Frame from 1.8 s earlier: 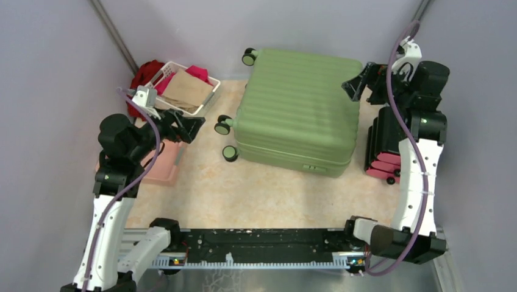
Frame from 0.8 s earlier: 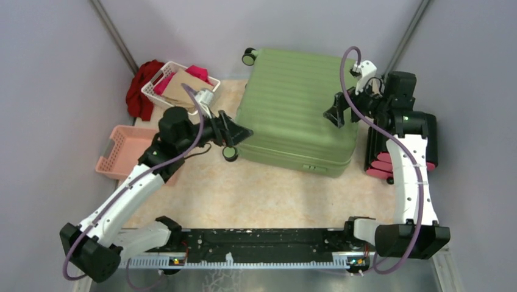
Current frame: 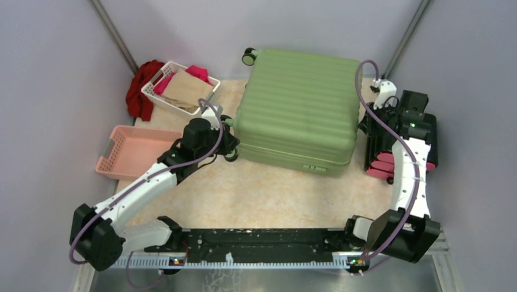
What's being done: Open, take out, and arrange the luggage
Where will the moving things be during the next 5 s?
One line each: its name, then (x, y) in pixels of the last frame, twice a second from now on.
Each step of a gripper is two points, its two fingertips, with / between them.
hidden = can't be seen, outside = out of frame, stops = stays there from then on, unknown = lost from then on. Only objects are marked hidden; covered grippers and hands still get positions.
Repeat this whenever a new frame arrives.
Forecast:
green hard-shell suitcase: (296, 111) (281, 107) (272, 105) (272, 105) (272, 105) (272, 105) (272, 105) (272, 105) (272, 105) (284, 113) (287, 111)
left gripper: (240, 141)/(233, 152) (224, 124)/(218, 134) (221, 118)/(213, 129) (230, 123)/(217, 138) (226, 117)/(214, 130) (223, 115)/(213, 127) (222, 114)/(211, 127) (221, 113)/(210, 127) (223, 109)/(213, 122) (232, 95)/(222, 107) (238, 88)/(228, 100)
right gripper: (359, 125)/(366, 133) (317, 143)/(327, 149) (303, 149)/(316, 156) (324, 137)/(335, 146) (324, 128)/(334, 134) (321, 129)/(332, 135) (322, 132)/(332, 139) (322, 135)/(331, 142) (320, 138)/(328, 143) (321, 155)/(326, 166) (338, 138)/(350, 146)

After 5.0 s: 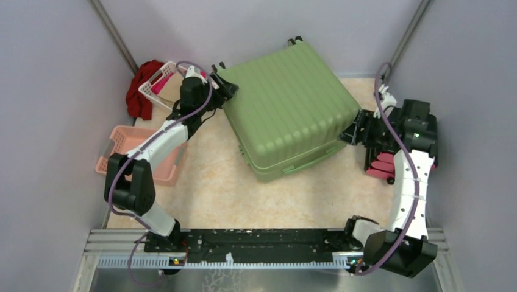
green hard-shell suitcase: (288, 111) (288, 111) (286, 110) (280, 108) (275, 106) stops
left gripper: (238, 87)/(229, 99) (240, 103)/(227, 113) (241, 108)/(226, 117) (235, 93)/(225, 101) (217, 93)/(222, 101) (205, 107)/(219, 117) (208, 125)/(220, 138) (210, 124)/(223, 136) (207, 123)/(222, 135) (205, 122)/(219, 134) (205, 118)/(205, 132)
right gripper: (339, 136)/(352, 144) (342, 119)/(356, 127) (341, 111)/(356, 120) (333, 126)/(347, 137) (334, 137)/(336, 153) (335, 145)/(329, 162) (334, 143)/(329, 156) (332, 140)/(329, 148) (329, 142)/(326, 147) stops

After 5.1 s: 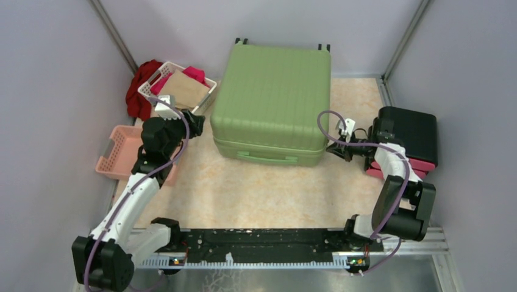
left gripper: (205, 117)/(201, 131) (207, 118)/(204, 132) (210, 122)/(208, 132) (210, 122)/(208, 132) (210, 123)/(208, 134) (211, 125)/(208, 135) (211, 127)/(209, 137) (212, 128)/(209, 138) (213, 129)/(210, 138) (215, 133)/(213, 142) (218, 149)/(221, 155)
right gripper: (328, 147)/(326, 150) (327, 150)/(325, 153) (325, 153)/(323, 157) (318, 156)/(317, 160) (312, 158)/(311, 161) (296, 159)/(295, 163) (277, 157)/(276, 161) (254, 153)/(254, 157) (230, 148)/(229, 153) (223, 148)/(224, 152) (256, 170)/(267, 170)

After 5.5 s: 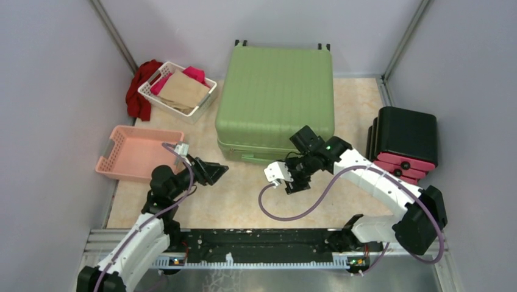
left gripper: (221, 164)/(229, 168) (226, 161)/(233, 165) (228, 156)/(235, 161) (230, 155)/(236, 159) (232, 155)/(237, 158) (232, 153)/(237, 156) (234, 151)/(236, 153) (234, 150)/(235, 152) stops
right gripper: (287, 192)/(308, 188) (280, 186)/(302, 185) (277, 186)/(298, 186) (278, 188)/(298, 188) (278, 189)/(298, 189) (278, 190)/(298, 189) (278, 190)/(298, 190) (279, 192)/(299, 191) (276, 180)/(298, 178) (261, 173)/(283, 172) (261, 168)/(279, 168)

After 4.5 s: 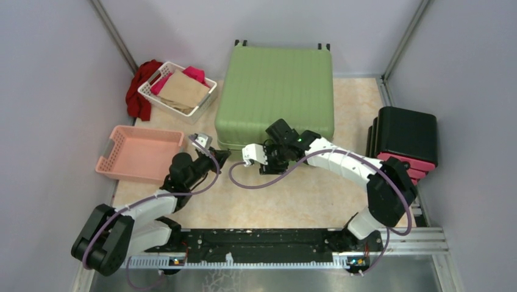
green hard-shell suitcase: (276, 106) (276, 106) (278, 106) (284, 109) (288, 114) stops
left gripper: (230, 150)/(231, 152) (230, 150)/(231, 152) (231, 153)/(231, 156) (236, 161)/(237, 164) (240, 168)/(241, 171) (239, 168)/(239, 172) (238, 169)/(238, 172) (238, 170)/(238, 173) (237, 168)/(237, 171) (234, 167)/(234, 170) (231, 161)/(231, 164)
right gripper: (260, 173)/(282, 172) (261, 168)/(279, 168) (264, 168)/(281, 168) (275, 174)/(292, 174) (285, 181)/(301, 180) (287, 183)/(303, 182) (288, 185)/(304, 183) stops

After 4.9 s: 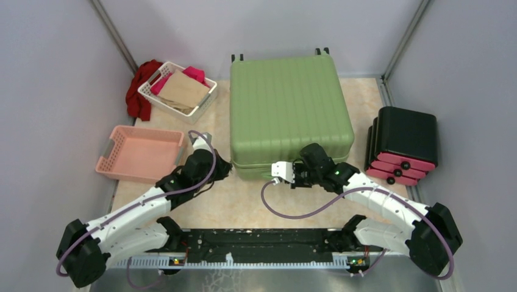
left gripper: (232, 165)/(232, 168) (229, 148)/(229, 151) (227, 127)/(227, 131) (227, 105)/(227, 108) (229, 91)/(229, 94) (221, 87)/(219, 97) (217, 110)/(206, 127) (221, 130)/(206, 145) (225, 137)/(210, 150) (229, 144)/(215, 154) (232, 151)/(219, 159)
right gripper: (291, 187)/(307, 186) (291, 188)/(308, 186) (294, 190)/(310, 188) (297, 192)/(313, 189) (297, 193)/(313, 189) (299, 196)/(322, 194) (316, 159)/(318, 202) (318, 131)/(333, 149) (319, 112)/(334, 125) (320, 92)/(335, 102) (321, 73)/(336, 80)

